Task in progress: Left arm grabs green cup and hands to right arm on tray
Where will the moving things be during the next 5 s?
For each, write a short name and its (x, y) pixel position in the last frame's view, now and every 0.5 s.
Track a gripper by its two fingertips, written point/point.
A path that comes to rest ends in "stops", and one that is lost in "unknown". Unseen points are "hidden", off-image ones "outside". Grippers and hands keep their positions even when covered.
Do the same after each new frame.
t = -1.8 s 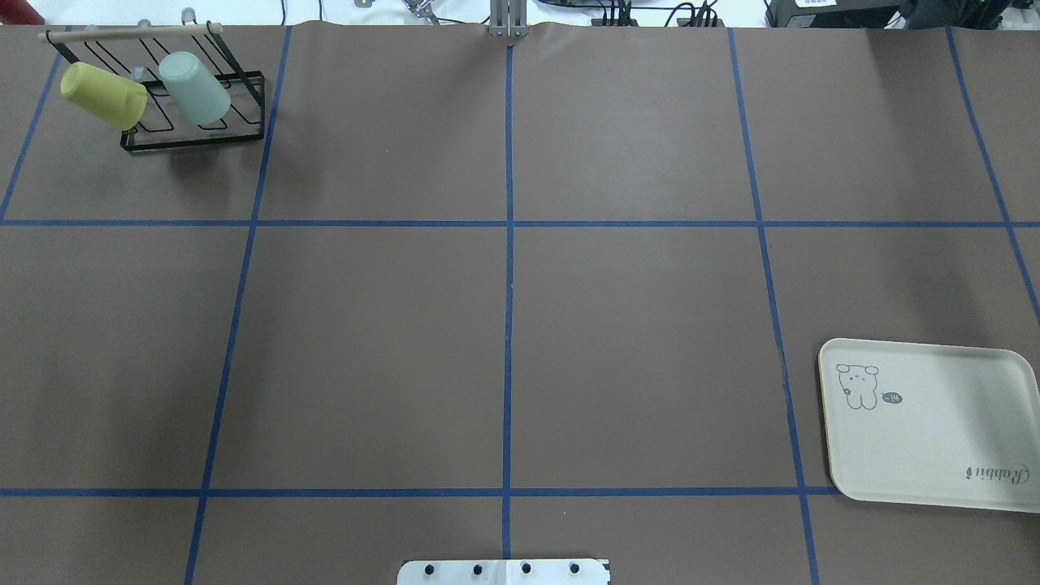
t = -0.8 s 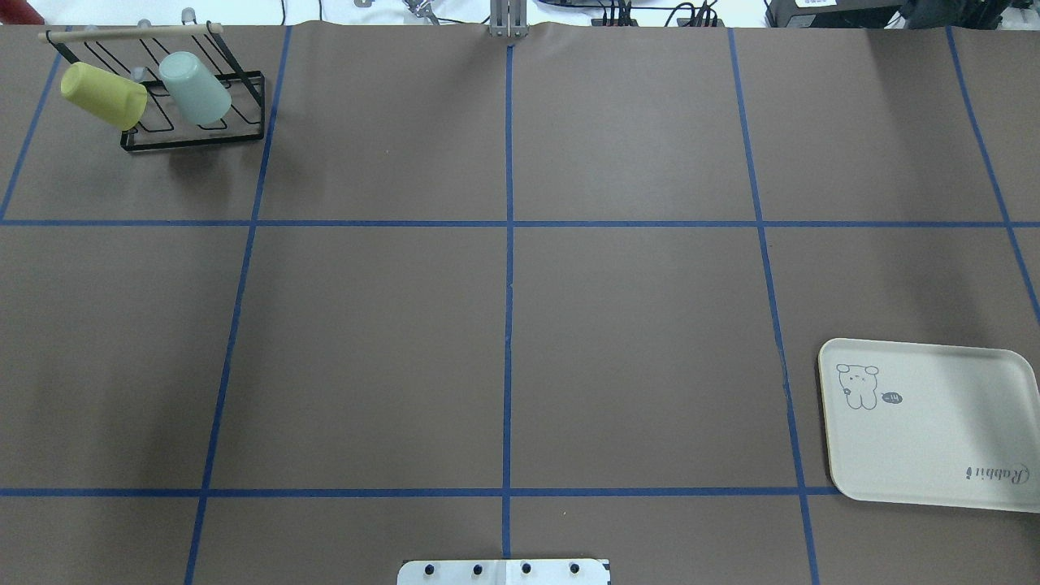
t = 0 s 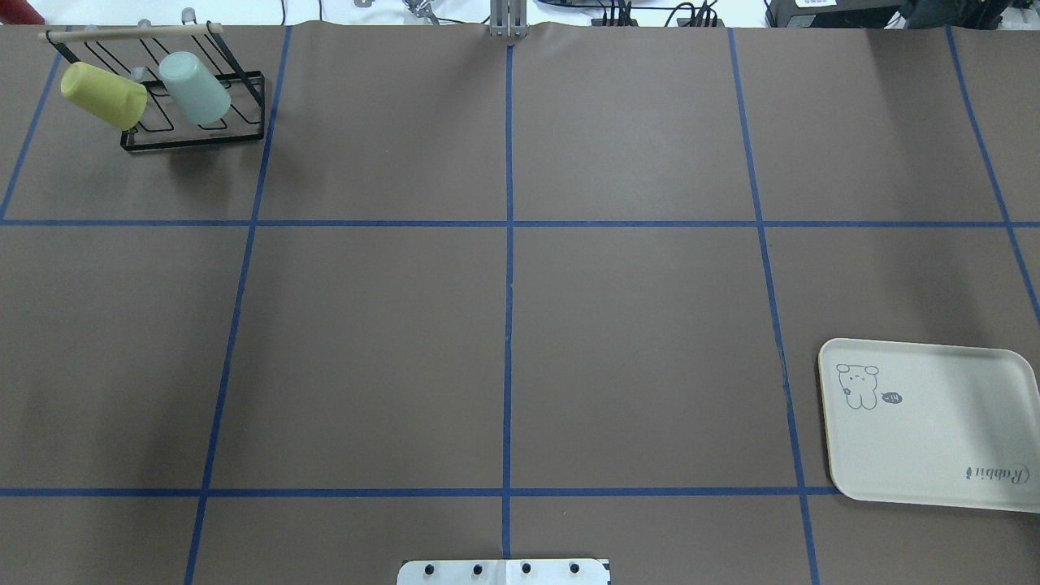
robot's left gripper: outside outside outside outside/(42, 134) (24, 91)/(87, 102) (95, 87)/(158, 98) (143, 90)/(206, 95) (156, 91)/(218, 95) stops

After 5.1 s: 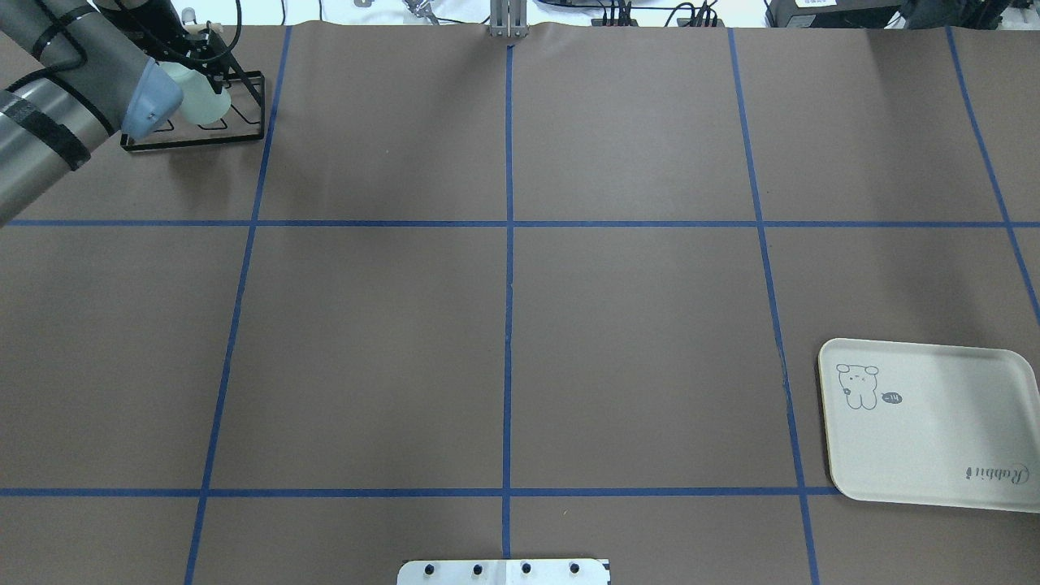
pale green cup: (193, 88) (193, 88) (193, 88) (191, 83) (182, 63) (168, 40) (205, 56) (364, 135) (467, 169) (499, 173) (532, 177)
robot's left gripper: (157, 84)/(218, 89) (158, 81)/(219, 87) (156, 80)/(215, 87) (160, 77)/(211, 83) (153, 51)/(198, 56) (119, 18)/(170, 23) (154, 40)/(208, 37) (331, 133)/(381, 115) (431, 173)/(475, 144) (464, 182)/(496, 146) (505, 202)/(524, 151)
robot's right gripper: outside outside outside outside outside (1038, 214)/outside (1036, 214)/outside (974, 205)/(1025, 189) (866, 202)/(911, 200) (768, 189)/(804, 211) (700, 198)/(730, 224)

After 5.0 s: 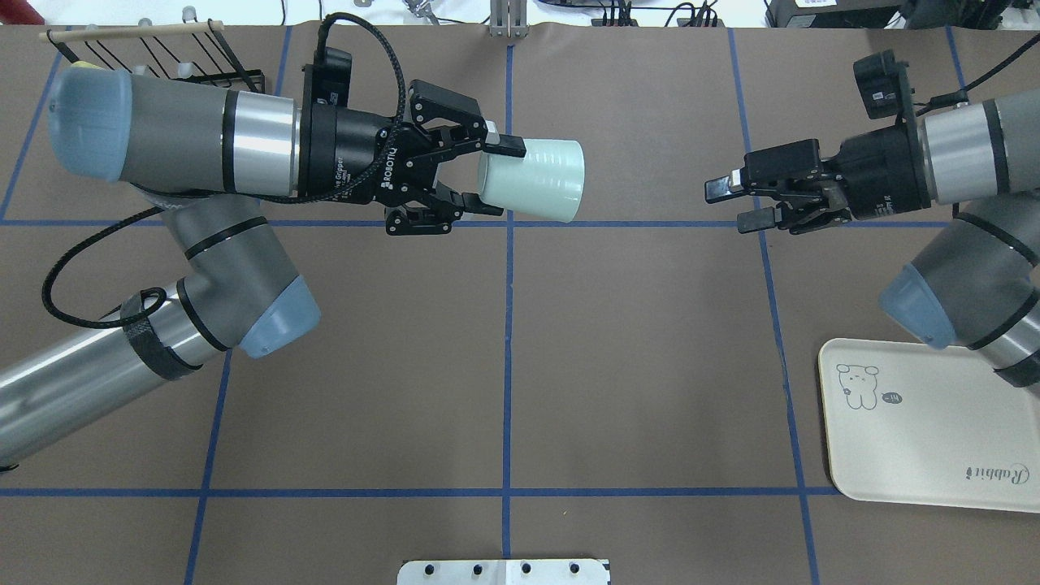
pale green cup: (533, 177) (523, 179) (514, 180) (518, 179) (534, 182) (539, 188) (543, 196) (547, 208) (556, 218) (564, 227) (566, 237)
robot's left gripper: (503, 201)/(523, 151) (498, 214)/(507, 151) (492, 216)/(498, 147) (497, 217)/(502, 145) (512, 221)/(516, 147) (517, 227)/(521, 153) (520, 234)/(524, 160) (524, 247)/(529, 174) (531, 252)/(537, 179) (540, 264)/(547, 193) (544, 275)/(552, 204)
robot's right gripper: (704, 196)/(735, 223) (663, 218)/(676, 251) (637, 227)/(632, 274) (617, 219)/(608, 272) (598, 214)/(589, 268) (594, 213)/(586, 267) (593, 212)/(584, 266) (591, 210)/(583, 264) (588, 211)/(579, 264) (580, 223)/(573, 263) (575, 237)/(572, 255)

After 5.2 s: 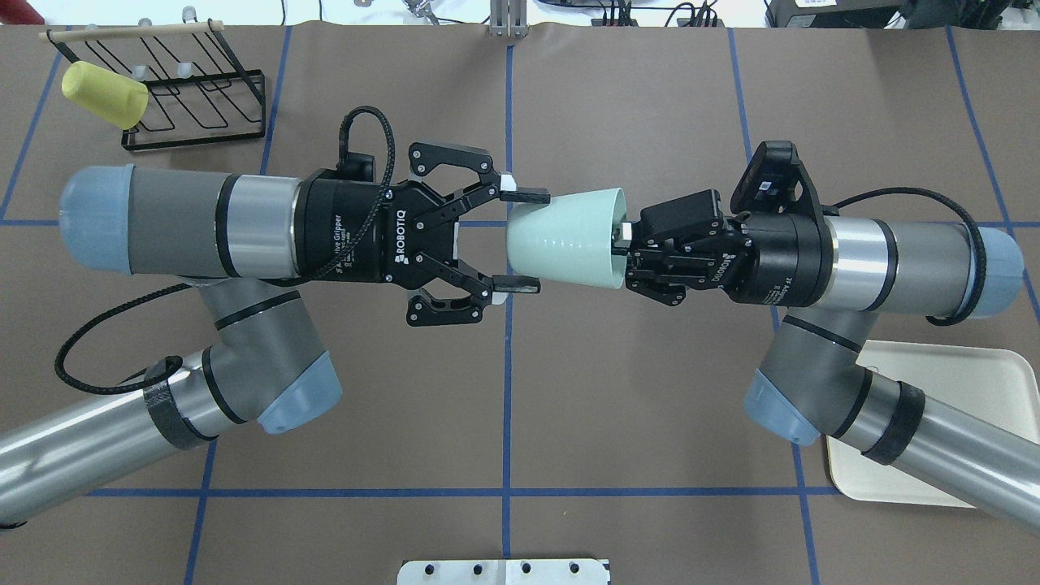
pale green cup: (567, 237) (586, 223) (636, 221) (702, 207) (766, 214) (837, 256) (882, 305) (926, 354) (970, 403) (965, 409) (962, 413)
robot's left gripper: (543, 279)/(551, 204) (524, 289)/(534, 185) (456, 243)/(462, 140) (402, 208)/(413, 119) (372, 183)/(397, 113) (347, 171)/(382, 113) (341, 166)/(376, 110) (342, 166)/(378, 109) (345, 165)/(381, 107) (344, 163)/(381, 105) (335, 156)/(372, 98)
robot's right gripper: (576, 240)/(574, 252) (582, 243)/(581, 246) (624, 243)/(623, 245) (703, 225)/(703, 227) (773, 225)/(774, 227) (850, 265)/(852, 265) (959, 350)/(962, 350) (1000, 387)/(1002, 387) (983, 401)/(985, 401) (977, 408)/(982, 408) (965, 390)/(1003, 387)

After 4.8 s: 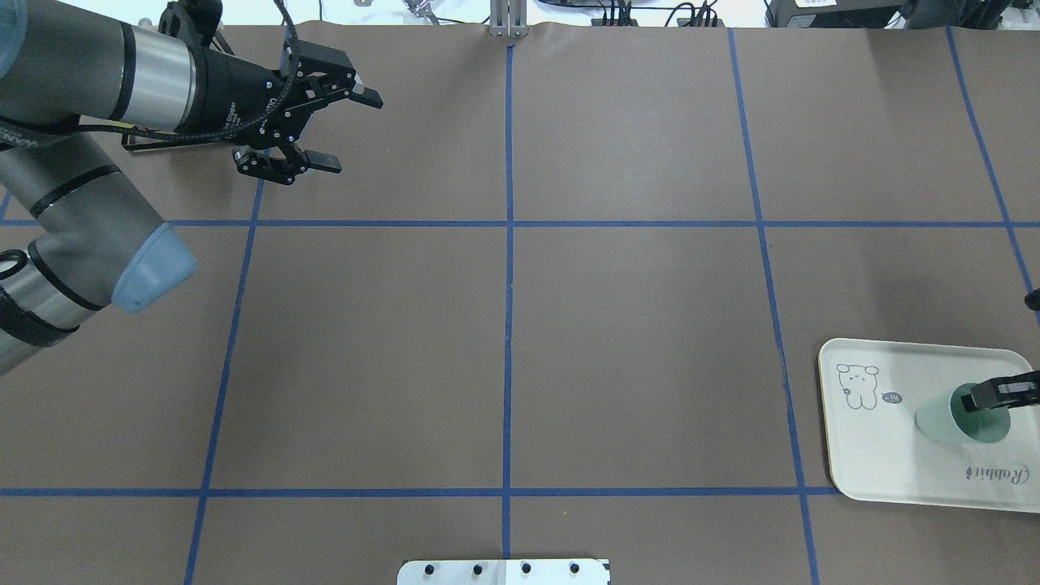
robot's left gripper: (342, 161)/(379, 103) (305, 137)/(346, 84) (162, 120)/(214, 101) outside/(38, 108) outside outside outside outside stops
robot's right gripper: (966, 403)/(988, 401) (991, 341)/outside (1003, 252)/outside outside outside outside outside outside outside outside outside

